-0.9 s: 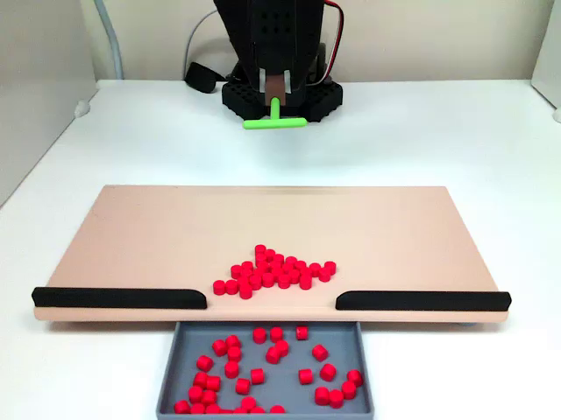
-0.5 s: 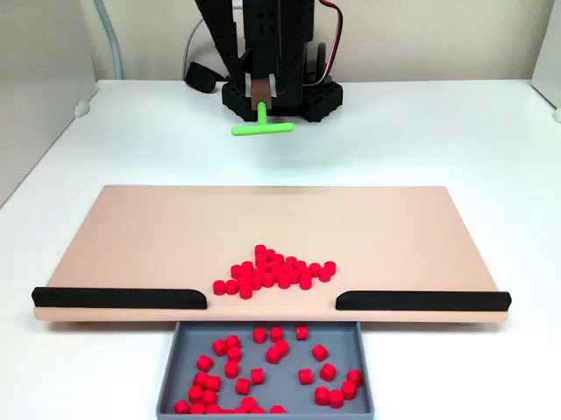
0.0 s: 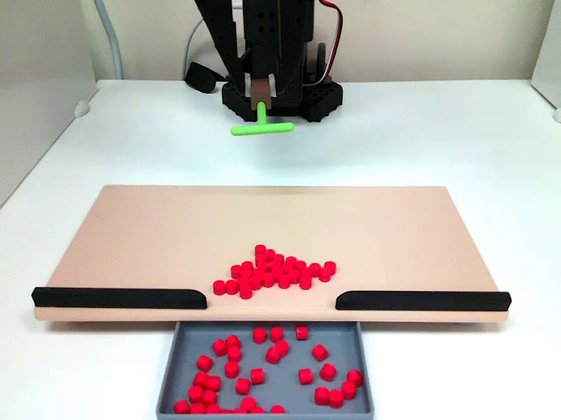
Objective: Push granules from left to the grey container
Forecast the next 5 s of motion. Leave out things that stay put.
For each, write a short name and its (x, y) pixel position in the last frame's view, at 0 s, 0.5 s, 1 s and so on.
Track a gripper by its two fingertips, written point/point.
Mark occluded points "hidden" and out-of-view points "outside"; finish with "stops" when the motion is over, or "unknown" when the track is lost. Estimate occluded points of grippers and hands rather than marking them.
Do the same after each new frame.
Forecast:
green T-shaped pusher with brown handle: (262, 110) (262, 110) (262, 110) (262, 110) (267, 109) (302, 109) (338, 104) (365, 143) (400, 178) (418, 233) (407, 243)
gripper: (252, 89)/(262, 89) (252, 89)/(262, 89) (252, 89)/(262, 89) (252, 89)/(262, 89) (257, 88)/(266, 88) (291, 87)/(301, 87) (342, 79)/(351, 80) (384, 113)/(392, 117) (430, 154)/(436, 159) (456, 211)/(460, 217) (446, 221)/(450, 227)

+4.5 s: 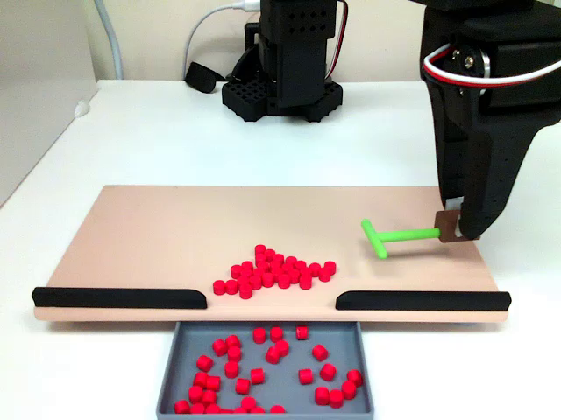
green T-shaped pusher with brown handle: (418, 233) (407, 243) (395, 253) (384, 263) (363, 268) (348, 274) (340, 279) (333, 285) (323, 291) (311, 297) (297, 280)
pile of red granules: (272, 273) (272, 273) (272, 273) (272, 273) (268, 273) (264, 274) (261, 274) (258, 275) stops
gripper: (456, 211)/(460, 217) (446, 221)/(450, 227) (439, 235)/(443, 242) (422, 244)/(426, 250) (399, 248)/(403, 255) (386, 250)/(391, 257) (371, 255)/(376, 262) (359, 262)/(366, 269) (346, 266)/(353, 273) (322, 270)/(332, 276) (318, 256)/(328, 260)

